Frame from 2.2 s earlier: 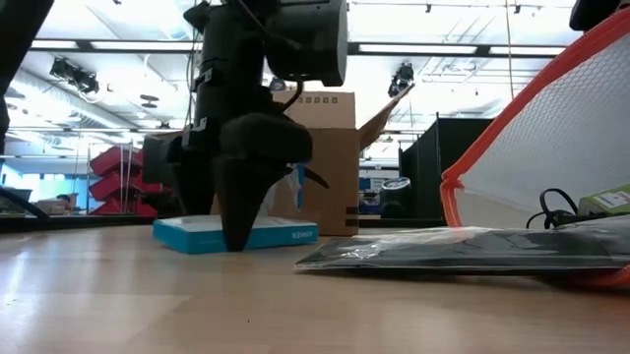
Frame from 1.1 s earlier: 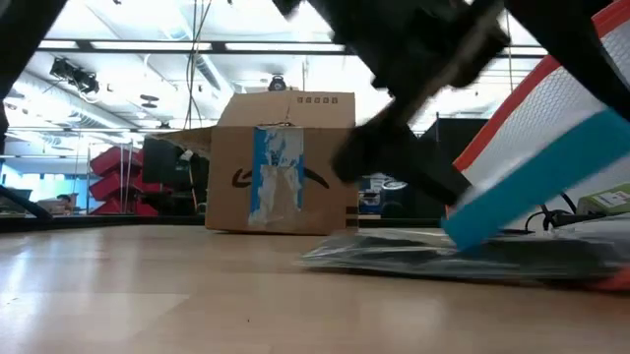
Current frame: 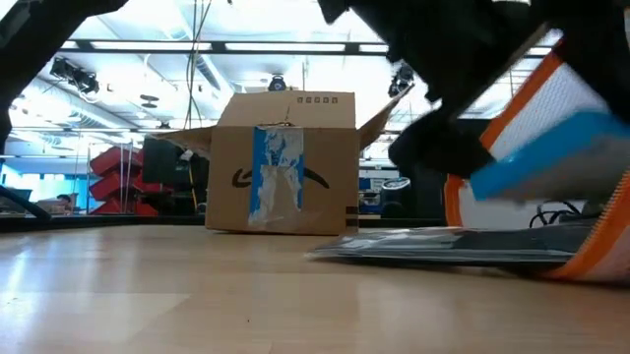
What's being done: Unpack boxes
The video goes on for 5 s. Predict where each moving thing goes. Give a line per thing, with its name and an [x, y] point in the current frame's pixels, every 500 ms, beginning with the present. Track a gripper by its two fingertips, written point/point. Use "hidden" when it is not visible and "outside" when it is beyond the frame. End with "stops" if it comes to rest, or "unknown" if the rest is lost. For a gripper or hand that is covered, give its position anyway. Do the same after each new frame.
blue and white flat box: [573, 161] [550, 188] [535, 205] [542, 200] [578, 180] [589, 159] [587, 159] [593, 159] [587, 159] [582, 159] [580, 158]
black item in clear plastic sleeve: [472, 246] [463, 246] [457, 247] [480, 239] [582, 210] [586, 211] [561, 226] [586, 208] [571, 210] [555, 212] [546, 213]
green power adapter with black cable: [591, 216] [588, 219] [586, 221] [586, 224] [583, 235] [571, 231] [571, 231] [571, 231] [565, 231] [560, 231] [556, 231]
robot's left gripper: [532, 187]/outside [530, 163]/outside [356, 99]/[384, 61] [308, 236]/[317, 250] [555, 191]/[560, 189] [521, 196]/[531, 194] [476, 151]/[490, 147] [555, 225]/[566, 224] [569, 196]/[574, 194] [476, 162]/[492, 155] [443, 202]/[471, 187]

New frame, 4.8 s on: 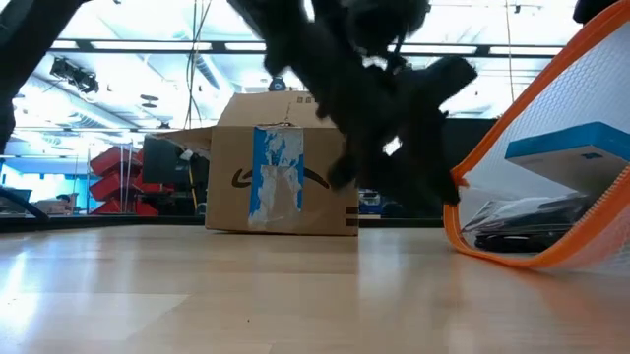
blue and white flat box: [579, 159] [580, 159] [567, 160] [537, 159] [510, 163] [517, 144] [538, 112] [546, 108] [536, 120] [527, 133] [527, 134]
black item in clear plastic sleeve: [546, 213] [548, 212] [536, 209] [515, 198] [498, 192] [501, 171] [514, 140] [522, 128] [512, 147] [502, 167] [500, 170]
white mesh pouch with orange trim: [565, 151] [566, 150] [558, 149] [519, 150] [476, 158] [484, 143] [514, 117] [522, 113] [509, 125] [497, 138] [500, 138]
green power adapter with black cable: [556, 231] [557, 230] [542, 227] hidden hidden hidden hidden hidden hidden hidden hidden
robot's left gripper: [436, 199]/[459, 188] [443, 202]/[469, 190] [451, 203]/[454, 202] [411, 121]/[412, 121] [396, 57]/[396, 57] [411, 37]/[411, 37] outside outside outside outside [371, 39]/[371, 21]
robot's right gripper: outside outside outside outside outside outside [439, 14]/[429, 33] [436, 35]/[436, 36] [441, 46]/[441, 46] [443, 42]/[443, 42] [446, 39]/[446, 39]

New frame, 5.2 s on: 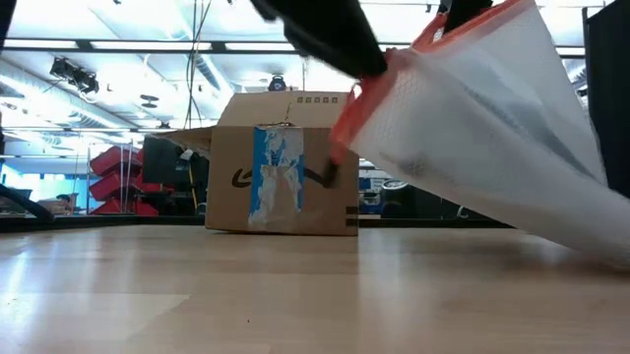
blue and white flat box: [527, 133] [527, 123] [474, 112] [436, 99] [410, 84] [417, 84] [424, 84] stops
black item in clear plastic sleeve: [502, 170] [507, 152] [521, 96] [512, 67] [510, 60] [501, 63] [493, 67] [486, 68] [482, 66] stops
white mesh pouch with orange trim: [502, 138] [507, 123] [465, 116] [445, 101] [433, 93] stops
green power adapter with black cable: hidden hidden [428, 167] [438, 154] [418, 143] [418, 145] stops
robot's left gripper: [382, 79]/[382, 66] [450, 30]/[455, 16] outside outside outside outside outside outside outside outside outside
robot's right gripper: [447, 39]/[447, 39] [459, 19]/[458, 23] outside outside outside outside outside outside outside outside outside

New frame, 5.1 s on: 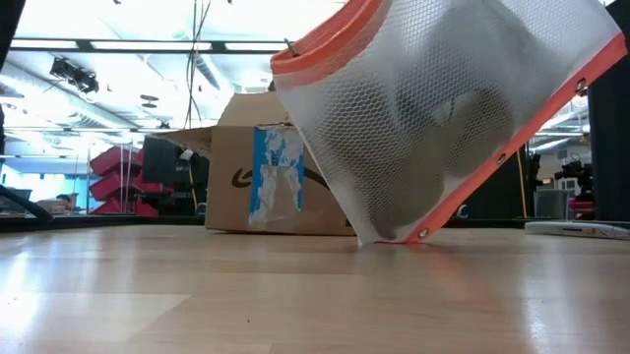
blue and white flat box: [428, 84] [423, 86] [425, 86] [421, 86] [416, 87] [411, 88] [409, 88] [394, 84] [369, 93] [394, 84] [420, 68]
black item in clear plastic sleeve: [477, 66] [482, 64] [481, 66] [480, 65] [478, 65] [477, 64] [477, 64] [477, 54] [477, 49] [482, 39] [497, 32]
white mesh pouch with orange trim: [436, 93] [436, 93] [436, 93] [435, 93] [433, 93] [431, 93] [431, 93] [428, 88] [418, 88] [438, 88] [457, 79]
green power adapter with black cable: [415, 148] [415, 148] [415, 148] [413, 148] [411, 148] [408, 148] [407, 148] [396, 143] [418, 143] [406, 138] [437, 111]

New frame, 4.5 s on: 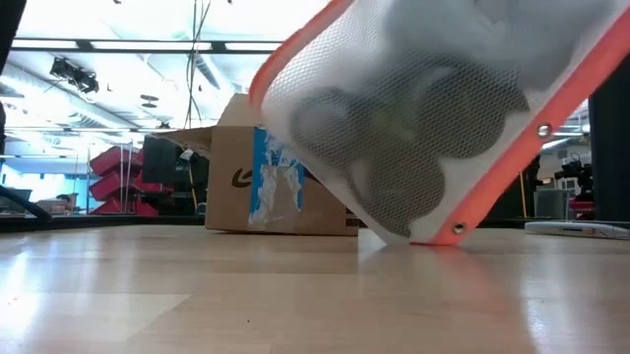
blue and white flat box: [394, 84] [420, 68] [447, 53] [429, 59] [345, 96] [261, 133] [304, 113] [294, 115] [292, 119] [308, 122] [377, 117]
black item in clear plastic sleeve: [482, 39] [497, 32] [513, 24] [472, 29] [347, 51] [222, 74] [272, 59] [270, 61] [263, 64] [269, 64] [324, 70]
white mesh pouch with orange trim: [438, 88] [457, 79] [476, 70] [453, 75] [367, 101] [281, 128] [273, 113] [260, 115] [260, 118] [282, 118] [364, 118]
green power adapter with black cable: [406, 138] [437, 111] [468, 85] [440, 84] [324, 120] [207, 157] [267, 113] [258, 115] [263, 122] [269, 133] [347, 135]
robot's right gripper: outside outside outside outside outside outside outside outside [317, 9]/[301, 24] [324, 59]/[324, 59] [462, 28]/[462, 28]

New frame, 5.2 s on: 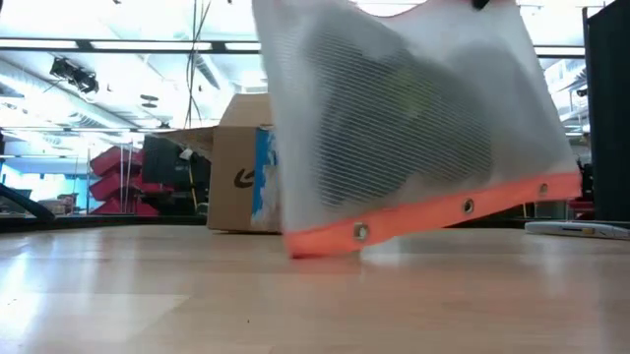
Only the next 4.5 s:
white mesh pouch with orange trim: [413, 118] [482, 197] [487, 182] stops
cardboard box with blue tape: [285, 167] [285, 167] [285, 167] [285, 162] [314, 160] [350, 158] [366, 153] [369, 147] [367, 140] [365, 133]
robot's left gripper: outside outside [275, 1]/outside [278, 42]/[281, 36] [287, 76]/[293, 70] [306, 125]/[315, 115] [307, 156]/[316, 149] [304, 122]/[313, 113] [280, 39]/[287, 27] outside
robot's right gripper: [479, 6]/[479, 6] [427, 16]/[416, 36] [327, 75]/[330, 89] [325, 93]/[325, 100] [383, 51]/[383, 51] [468, 81]/[461, 82] [526, 23]/[485, 44] [430, 3]/[403, 35] [430, 80]/[403, 110] [374, 103]/[368, 117]

